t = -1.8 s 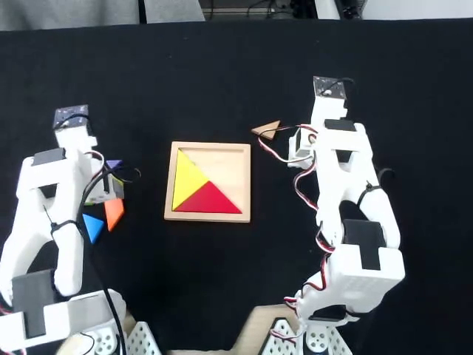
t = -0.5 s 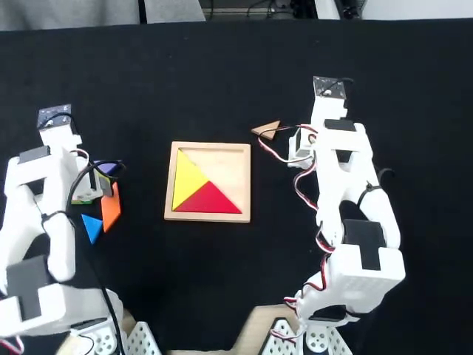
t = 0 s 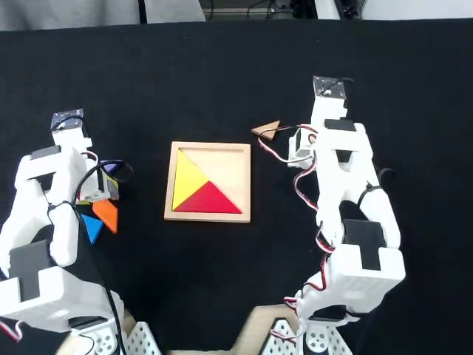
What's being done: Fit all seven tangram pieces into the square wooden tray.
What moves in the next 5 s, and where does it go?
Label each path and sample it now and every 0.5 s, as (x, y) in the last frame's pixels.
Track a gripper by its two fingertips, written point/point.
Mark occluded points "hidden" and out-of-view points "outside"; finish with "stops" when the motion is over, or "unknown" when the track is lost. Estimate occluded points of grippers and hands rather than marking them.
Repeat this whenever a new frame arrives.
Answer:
orange parallelogram: (104, 212) (120, 214) (133, 228) (133, 228) (132, 230) (129, 232) (128, 228) (124, 208) stops
left gripper: (89, 203)/(118, 197) (110, 205)/(140, 204) (123, 217)/(153, 220) (106, 220)/(136, 216) (109, 226)/(139, 222) (115, 231)/(144, 228) (118, 227)/(141, 225) (113, 201)/(134, 196) (107, 208)/(130, 205) (100, 212)/(123, 210) (92, 212)/(112, 209)

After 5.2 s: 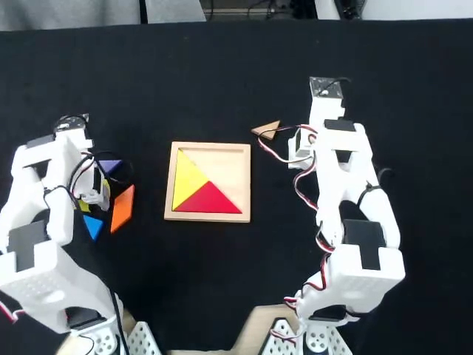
square wooden tray: (209, 182) (211, 182) (217, 180) (222, 178) stops
large yellow triangle: (187, 180) (188, 180) (195, 183) (200, 185) stops
large red triangle: (208, 201) (211, 201) (222, 198) (230, 197) stops
orange parallelogram: (123, 209) (132, 212) (158, 220) (178, 226) stops
left gripper: (89, 212)/(108, 209) (107, 211)/(124, 211) (142, 213)/(159, 217) (163, 221)/(184, 227) (161, 229)/(185, 230) (154, 229)/(178, 229) (128, 219)/(150, 217) (88, 209)/(111, 200) (51, 218)/(72, 207) (65, 192)/(89, 186) (70, 154)/(98, 151)
right gripper: (305, 167)/(319, 167) (305, 167)/(319, 167) (305, 167)/(319, 167) (305, 167)/(319, 167) (303, 169)/(318, 169) (302, 170)/(317, 170) (296, 172)/(311, 170) (280, 167)/(294, 163) (260, 139)/(274, 133) (253, 150)/(266, 144) (255, 157)/(268, 152)

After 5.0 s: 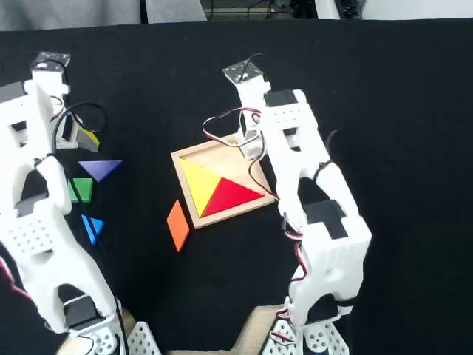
purple triangle: (100, 169) (100, 169) (100, 169) (102, 174) hidden hidden (132, 174) (132, 174) (132, 174) hidden hidden
green square: (79, 190) (79, 191) (80, 192) (79, 198) hidden hidden (78, 203) stops
left gripper: (70, 154)/(98, 151) (69, 180)/(93, 178) (64, 168)/(82, 165) (67, 174)/(81, 171) (92, 191)/(106, 192) (117, 188)/(133, 193) (84, 182)/(105, 183) (33, 227)/(52, 218) (60, 266)/(75, 257) stops
right gripper: (255, 157)/(268, 152) (252, 158)/(266, 153) (251, 159)/(265, 154) (251, 159)/(265, 154) (251, 159)/(265, 154) (251, 159)/(265, 154) (241, 161)/(254, 155) (206, 168)/(220, 158) (148, 181)/(163, 164) (130, 191)/(144, 170) (132, 191)/(141, 171)

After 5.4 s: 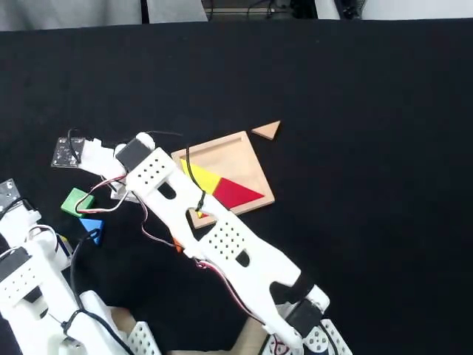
purple triangle: hidden hidden (179, 110) (220, 134) (234, 159) (233, 159) (234, 161) (233, 161) (232, 161) hidden hidden
right gripper: (133, 190)/(138, 172) (152, 153)/(159, 137) (182, 126)/(190, 111) (220, 145)/(229, 131) (230, 164)/(241, 152) (228, 163)/(239, 151) (228, 164)/(239, 152) (227, 167)/(239, 152) (222, 172)/(236, 156) (215, 178)/(230, 162) (208, 184)/(224, 168)

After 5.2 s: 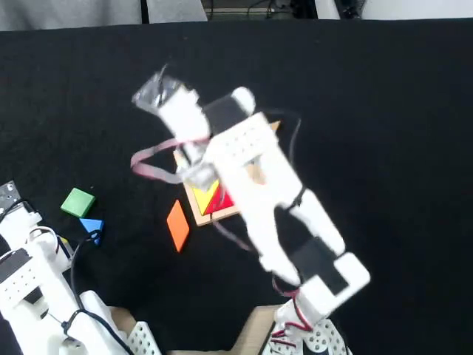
right gripper: (205, 186)/(221, 171) (175, 234)/(192, 215) (164, 241)/(183, 223) (164, 240)/(182, 222) (164, 239)/(182, 222) (160, 243)/(179, 223) (157, 246)/(176, 225) (164, 240)/(180, 222) (167, 237)/(182, 220) (166, 231)/(182, 214) (164, 238)/(178, 220)

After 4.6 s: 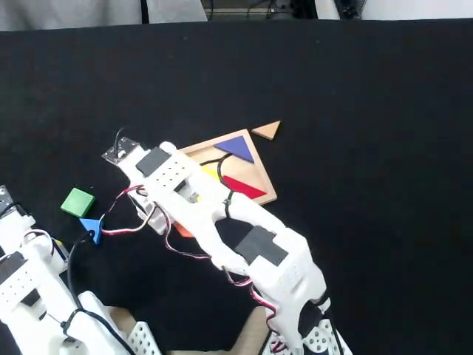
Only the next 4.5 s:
orange parallelogram: (180, 223) (174, 229) (174, 234) (201, 192) (247, 176) (247, 176) (248, 176) (249, 175) (250, 175) (253, 174)
right gripper: (166, 229)/(182, 212) (163, 240)/(177, 222) (163, 240)/(177, 224) (189, 197)/(203, 183) (236, 169)/(252, 161) (236, 169)/(252, 161) (236, 170)/(253, 162) (236, 171)/(253, 162) (236, 171)/(254, 162) (240, 174)/(258, 163)

